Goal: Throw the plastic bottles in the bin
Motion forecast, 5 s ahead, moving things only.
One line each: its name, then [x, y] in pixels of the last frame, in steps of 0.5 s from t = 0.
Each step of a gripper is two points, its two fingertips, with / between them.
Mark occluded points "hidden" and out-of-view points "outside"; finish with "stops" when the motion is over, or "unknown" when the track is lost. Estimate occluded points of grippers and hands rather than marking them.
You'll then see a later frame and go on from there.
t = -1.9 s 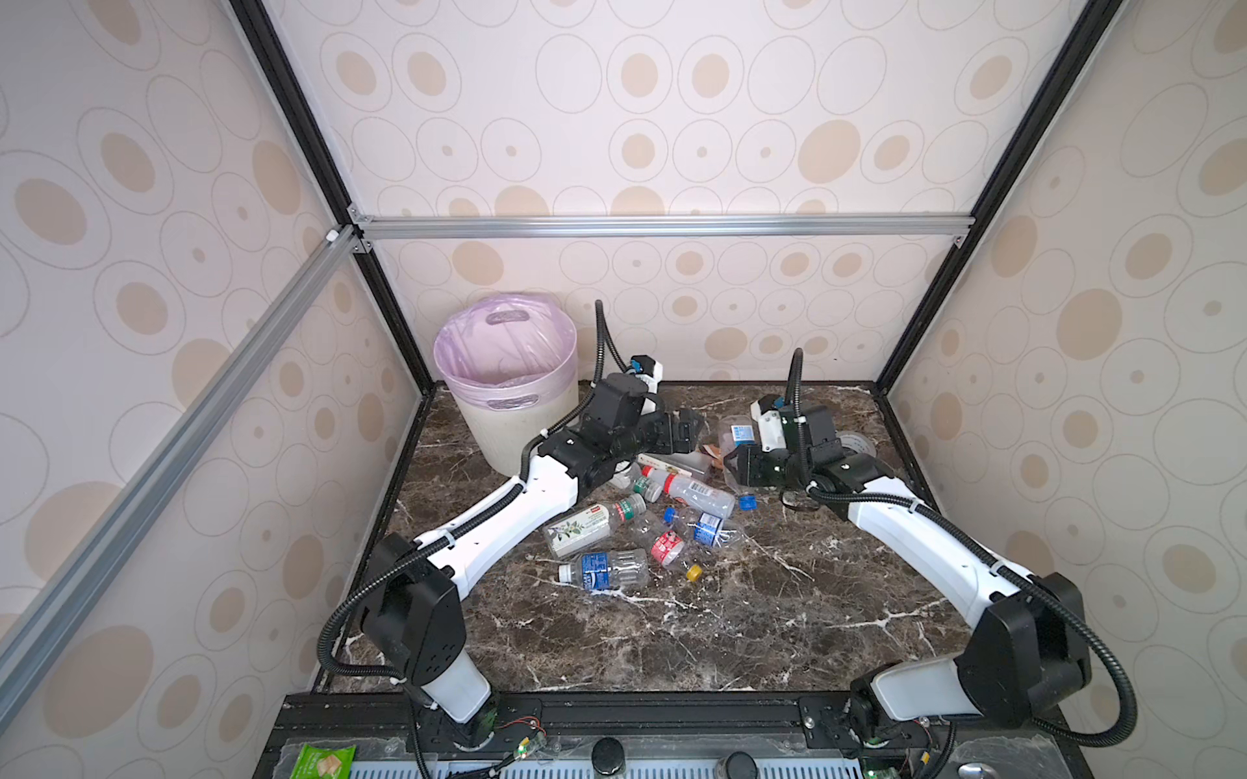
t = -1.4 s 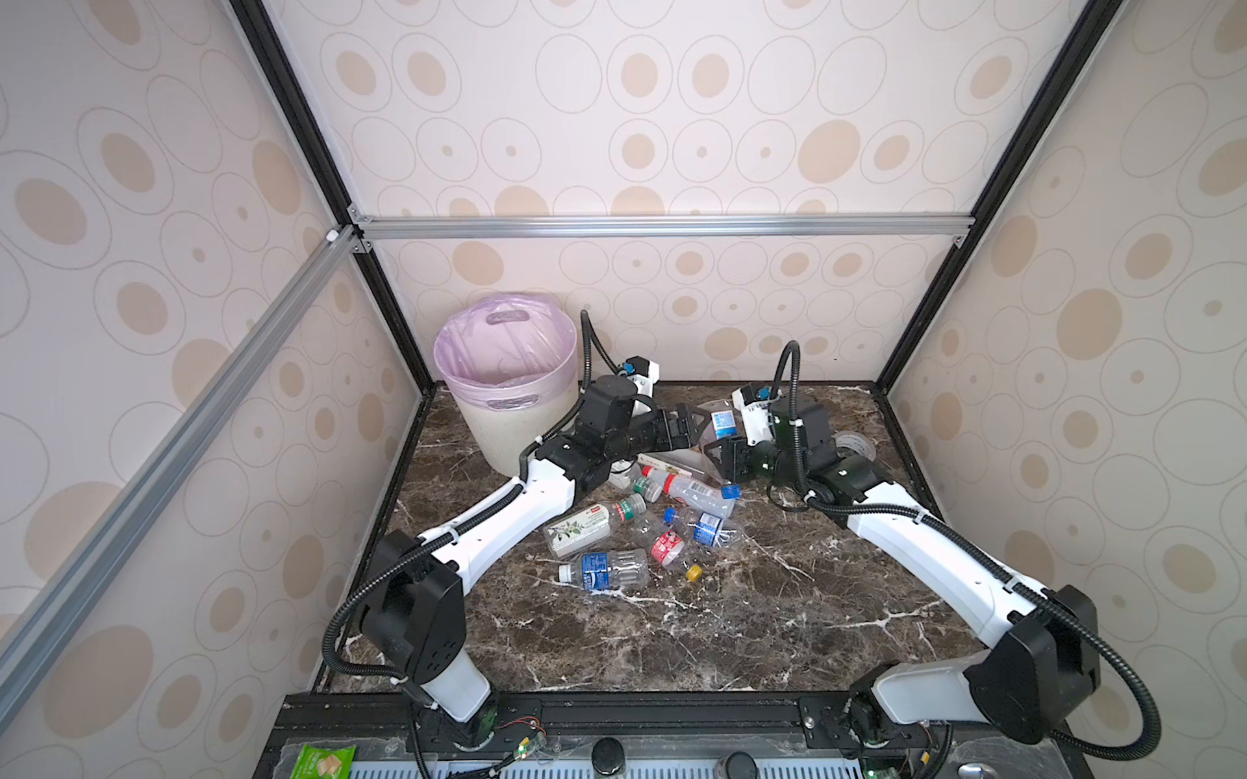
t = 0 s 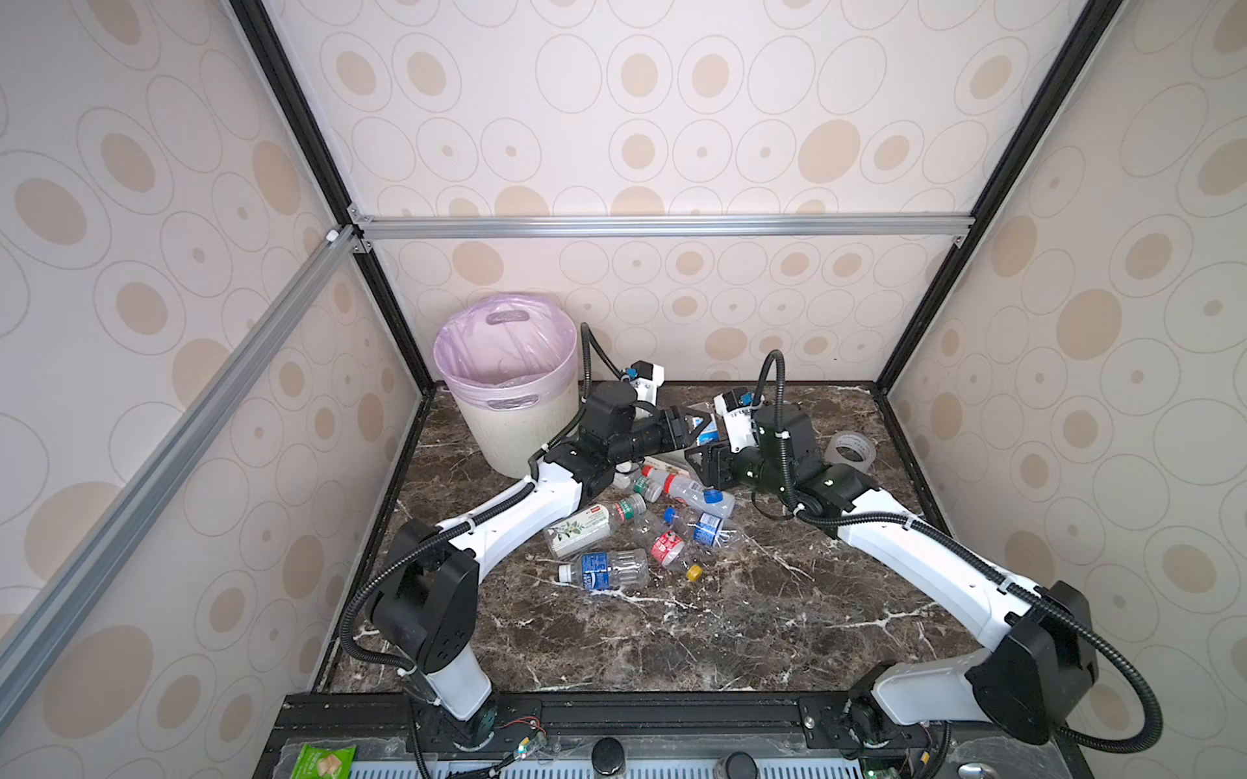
clear bottle with light blue label: [705, 436] [690, 437] [656, 396] [606, 319] [520, 257] [468, 251] hidden [524, 370] stops
robot's left gripper: [690, 421]/[707, 417] [671, 420]/[686, 416] [637, 386]/[654, 382] [575, 283]/[597, 280] [491, 239]/[520, 236] [403, 182]/[442, 177] [458, 303]/[516, 292] [462, 284]/[522, 272] [610, 361]/[666, 367] [672, 418]/[723, 432] [686, 422]/[735, 436]
robot's right gripper: [687, 452]/[711, 445] [688, 455]/[717, 446] [694, 458]/[738, 443] [661, 413]/[706, 391] [632, 365]/[678, 337] [628, 369]/[673, 341] [627, 373]/[673, 346] [630, 380]/[676, 355] [739, 395]/[789, 395] [778, 414]/[823, 426] [768, 411]/[808, 423]

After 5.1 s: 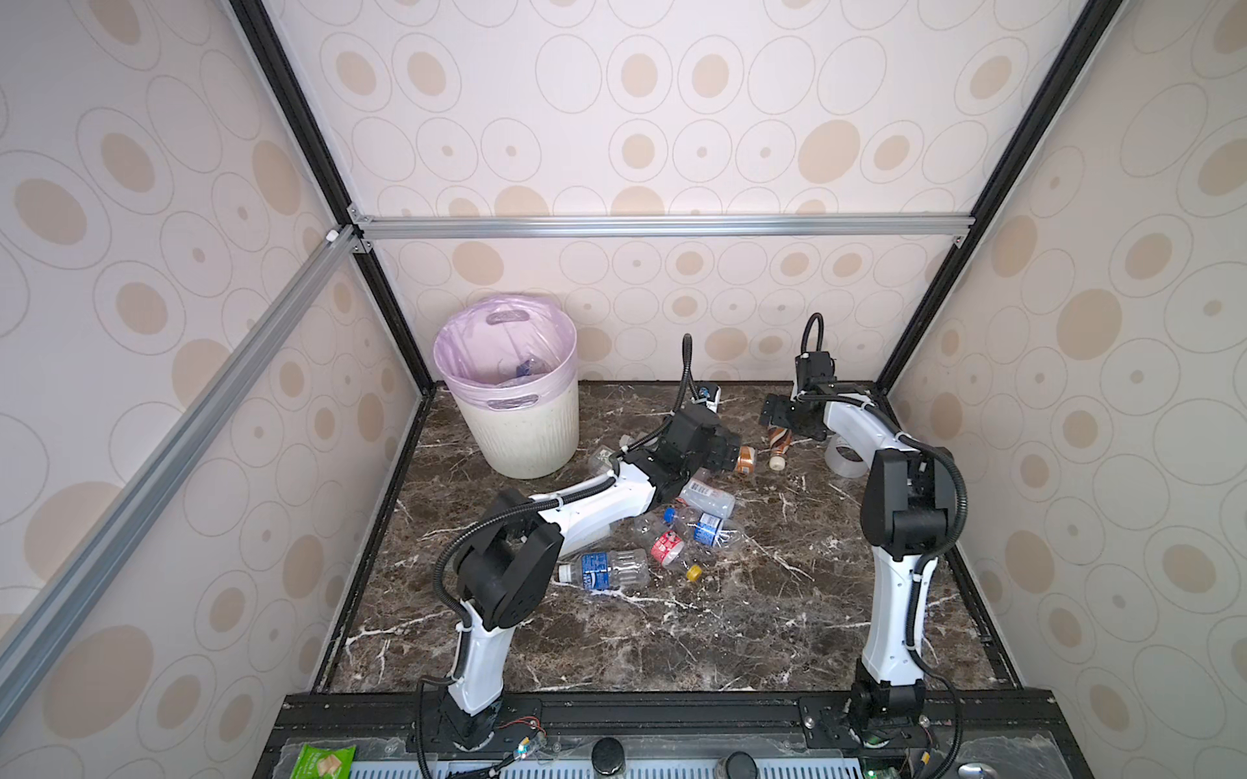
brown coffee bottle: [777, 436] [777, 436] [785, 433] [778, 401] [762, 393] [744, 393] [727, 393] [725, 391] [723, 393] [699, 395] [620, 319]
robot's left gripper: [690, 421]/[737, 435] [690, 419]/[737, 430] [683, 426]/[731, 433] [691, 439]/[736, 443] [703, 441]/[741, 445] [710, 436]/[738, 437] [713, 434]/[736, 434] [716, 436]/[730, 436] [713, 438]/[727, 438] [683, 438]/[699, 438] [611, 379]/[630, 378]
robot's right gripper: [766, 411]/[805, 422] [769, 425]/[792, 430] [777, 431]/[797, 437] [778, 391]/[798, 399] [723, 391]/[742, 397] [721, 391]/[740, 398] [716, 392]/[734, 399] [714, 390]/[732, 398] [715, 388]/[740, 399] [725, 384]/[765, 397] [682, 403]/[727, 401]

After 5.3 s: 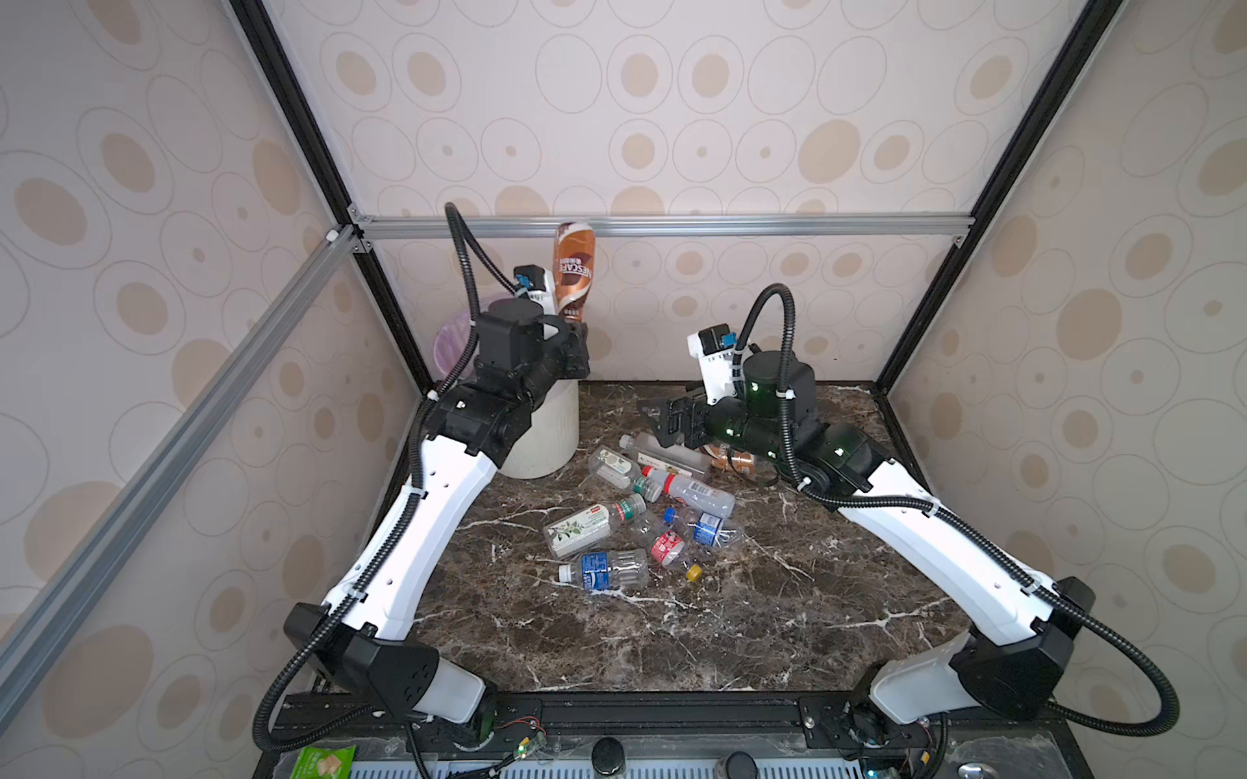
brown coffee bottle: [573, 273] [487, 210] [487, 332] hidden hidden hidden hidden hidden hidden hidden hidden
robot's left gripper: [561, 328]/[581, 327] [480, 255]/[506, 252] [489, 327]/[545, 314] [480, 309]/[538, 294] [533, 349]/[589, 342] [604, 422]/[656, 424] [592, 463]/[639, 461] [589, 482]/[634, 478] stops
robot's right gripper: [641, 403]/[686, 385] [617, 393]/[663, 364] [612, 400]/[658, 372] [610, 400]/[657, 374] [646, 399]/[694, 380] [685, 469]/[730, 451] [668, 541]/[700, 524] [663, 554]/[690, 540] stops

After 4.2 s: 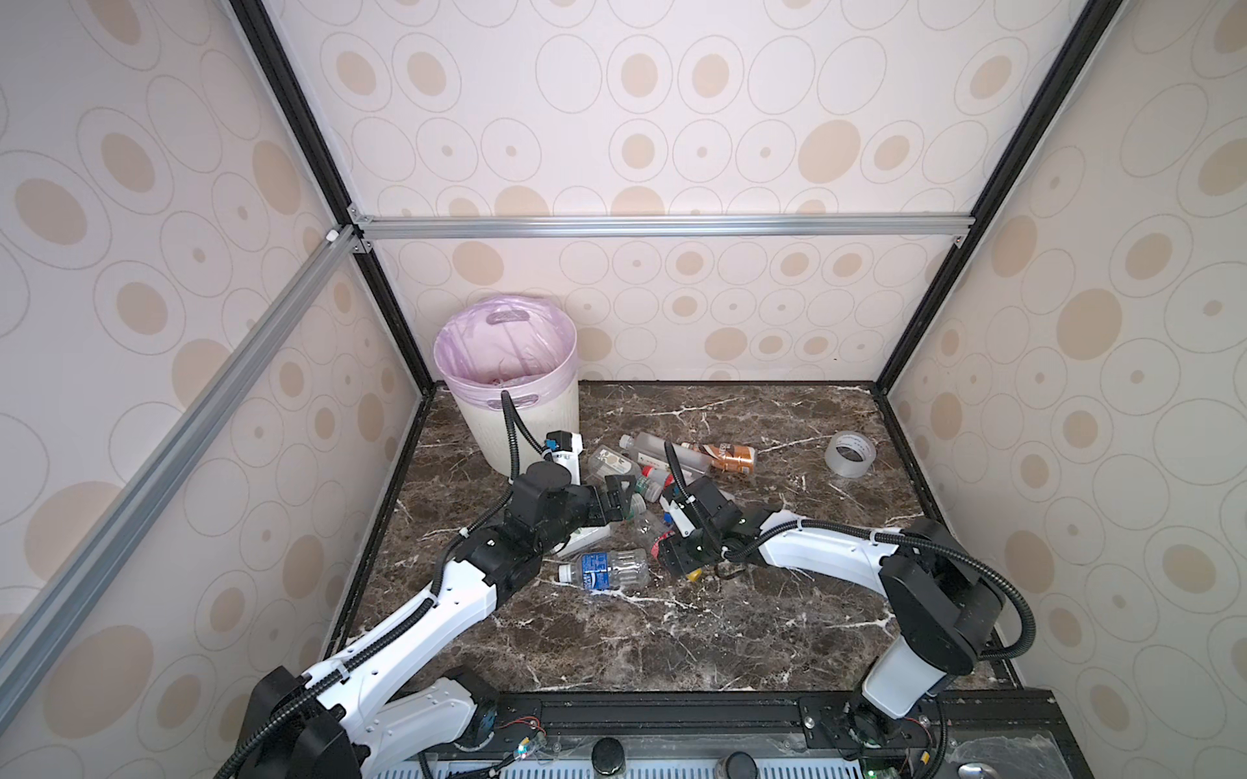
red-label bottle with yellow cap: [664, 545] [671, 540] [677, 535] [684, 530] [690, 524] [690, 520] [687, 503] [681, 489] [674, 484] [668, 485] [664, 479]
small blue-label bottle with blue cap: [705, 528] hidden hidden hidden hidden hidden hidden [731, 522] stops
robot's left gripper: [588, 484]/[633, 479] [587, 483]/[633, 479] [587, 483]/[633, 479] [589, 484]/[634, 480] [590, 486]/[635, 481] [591, 487]/[636, 482] [621, 475]/[656, 462] [641, 473]/[670, 457] [651, 467]/[674, 453] [653, 465]/[670, 455] [647, 455]/[665, 447]
robot's right gripper: [657, 557]/[684, 544] [656, 553]/[682, 541] [665, 544]/[689, 535] [677, 537]/[701, 529] [684, 533]/[708, 525] [684, 532]/[708, 524] [684, 511]/[708, 503] [677, 494]/[700, 488] [665, 497]/[687, 490] [662, 497]/[685, 490] [662, 498]/[696, 487]

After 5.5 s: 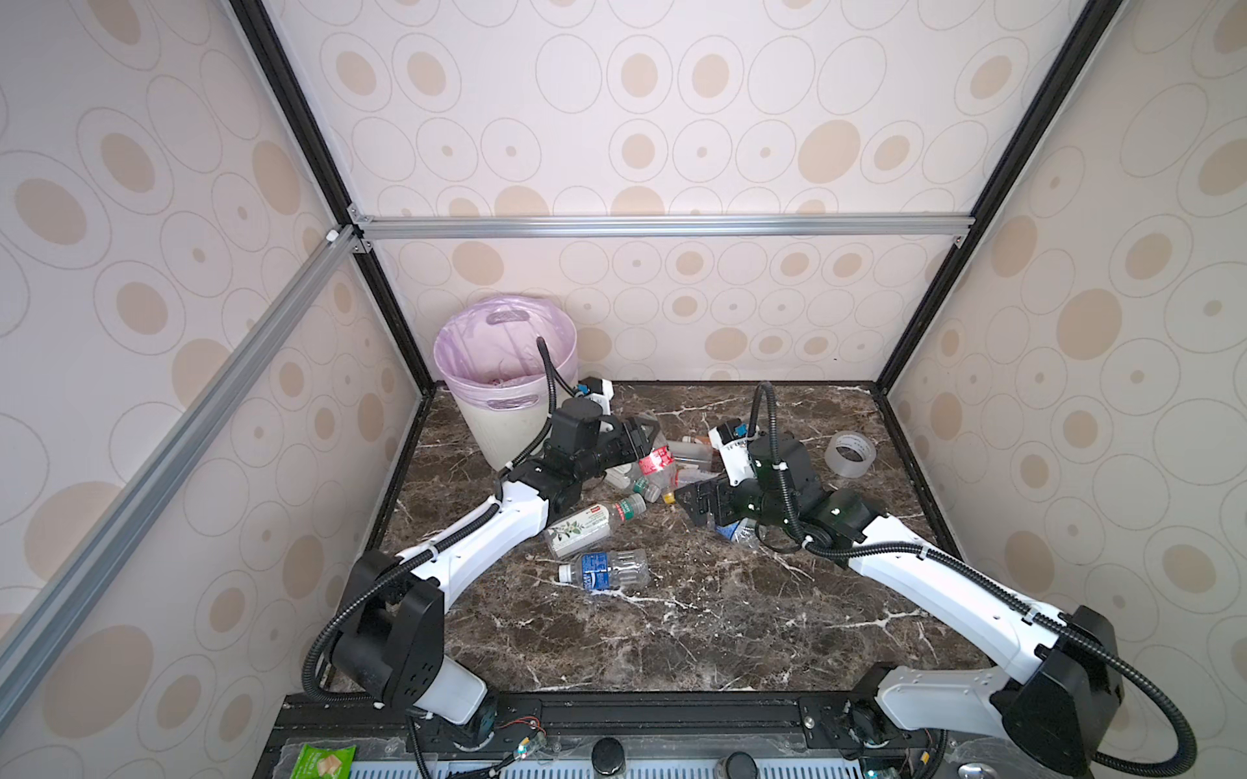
red-label bottle with yellow cap: [653, 460] [583, 343] [500, 270] hidden hidden hidden hidden hidden hidden hidden hidden
robot's left gripper: [632, 431]/[655, 424] [548, 313]/[578, 306] [445, 236]/[487, 226] [473, 299]/[526, 285] [490, 267]/[549, 254] [584, 352]/[637, 349] [620, 434]/[668, 431] [626, 433]/[673, 429] [631, 444]/[676, 440] stops
robot's right gripper: [676, 492]/[717, 477] [646, 433]/[686, 417] [628, 392]/[668, 373] [624, 397]/[664, 379] [635, 401]/[676, 386] [724, 389]/[768, 388] [731, 429]/[771, 417] [726, 439]/[757, 423] [725, 451]/[751, 436] [728, 453]/[749, 441] [738, 456]/[757, 449]

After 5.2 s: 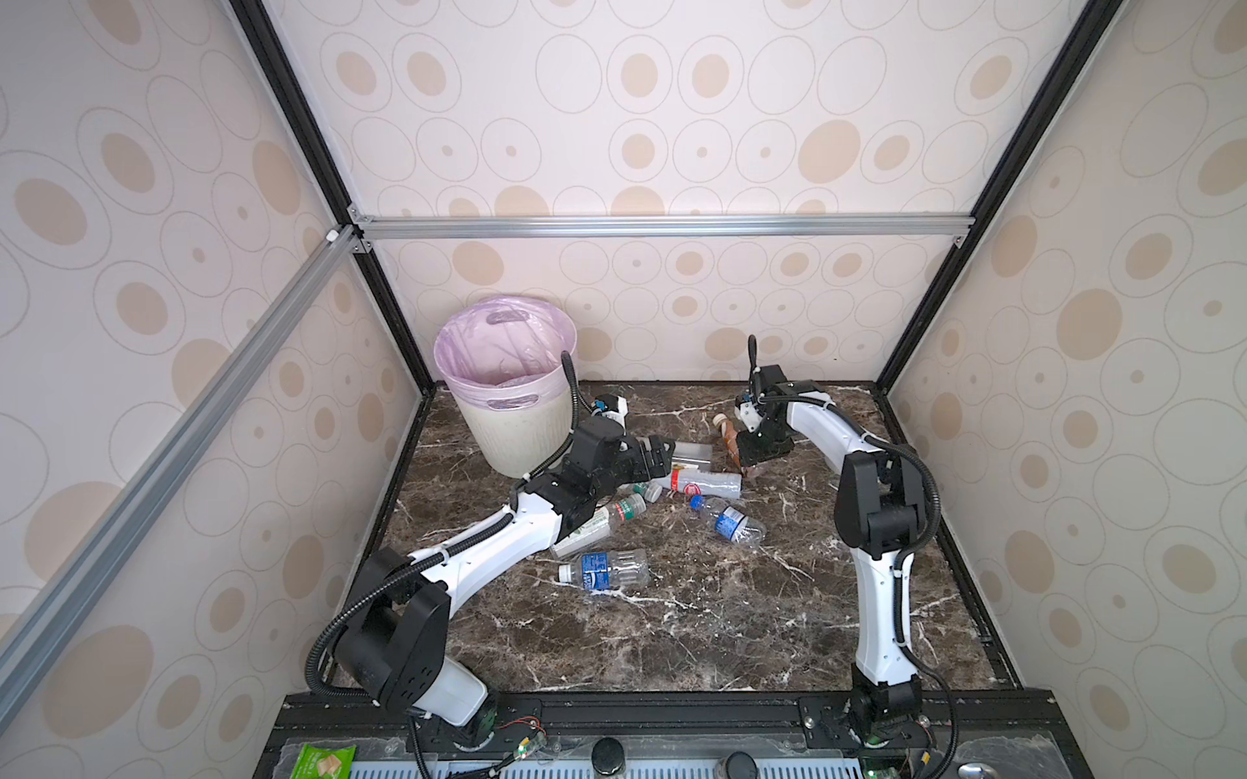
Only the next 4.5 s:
orange-brown coffee bottle: [735, 442] [737, 420] [719, 416] [688, 427] [678, 430] [672, 432] [656, 432] [622, 379] [576, 335] [525, 323]
robot's left gripper: [629, 450]/[673, 444] [634, 455]/[675, 445] [658, 422]/[695, 408] [652, 416]/[683, 403] [654, 403]/[674, 394] [659, 397]/[672, 391] [643, 403]/[656, 397] [616, 335]/[633, 332] [535, 256]/[558, 254] [440, 211]/[469, 206]
robot's right gripper: [742, 459]/[761, 453] [749, 435]/[768, 432] [716, 443]/[734, 439] [692, 455]/[709, 449] [681, 458]/[698, 451] [674, 461]/[695, 451] [673, 462]/[706, 447] [660, 443]/[701, 424] [626, 415]/[666, 386] [617, 416]/[657, 387]

